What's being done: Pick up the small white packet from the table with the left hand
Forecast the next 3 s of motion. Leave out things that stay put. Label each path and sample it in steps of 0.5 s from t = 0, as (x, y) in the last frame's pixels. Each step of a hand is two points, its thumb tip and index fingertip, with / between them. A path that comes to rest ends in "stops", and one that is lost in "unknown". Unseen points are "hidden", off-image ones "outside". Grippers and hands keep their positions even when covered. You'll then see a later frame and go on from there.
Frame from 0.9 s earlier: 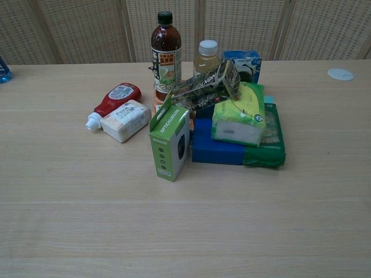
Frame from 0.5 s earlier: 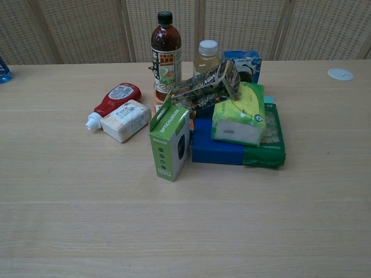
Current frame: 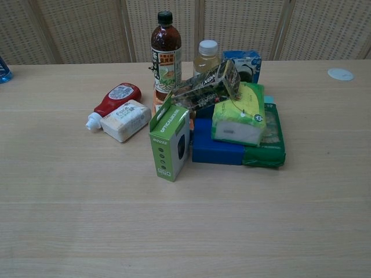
small white packet: (125, 120) (125, 120) (125, 120) (125, 120) (126, 120) (122, 119) (126, 82)
left robot hand: outside (32, 114)/(79, 56) (73, 127)/(113, 78) (107, 138)/(139, 95) (112, 136)/(140, 101) (112, 134)/(137, 100) (109, 100)/(138, 59)

